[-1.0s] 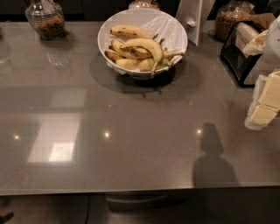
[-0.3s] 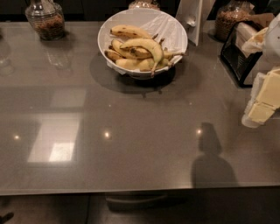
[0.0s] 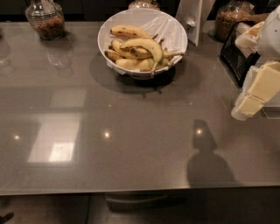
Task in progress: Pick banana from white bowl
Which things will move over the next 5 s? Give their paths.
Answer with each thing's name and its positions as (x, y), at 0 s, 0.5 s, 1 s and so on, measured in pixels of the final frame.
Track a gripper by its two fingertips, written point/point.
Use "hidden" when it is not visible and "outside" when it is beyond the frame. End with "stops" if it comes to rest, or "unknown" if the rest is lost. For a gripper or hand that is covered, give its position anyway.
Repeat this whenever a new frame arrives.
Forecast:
robot gripper: (237, 115)/(236, 42) (210, 101)/(215, 36) (184, 86)/(192, 30) (179, 82)/(190, 26) (163, 75)/(178, 19) (146, 67)/(165, 13) (135, 63)/(157, 11) (133, 55)/(150, 17) (136, 49)/(147, 23) (138, 49)/(148, 24) (137, 52)/(147, 28)

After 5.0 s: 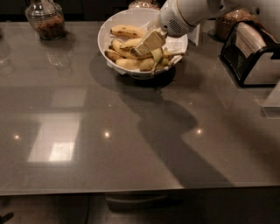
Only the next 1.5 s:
robot gripper: (137, 52)/(147, 28) (142, 56)/(151, 35) (146, 58)/(154, 39) (149, 58)/(155, 41)

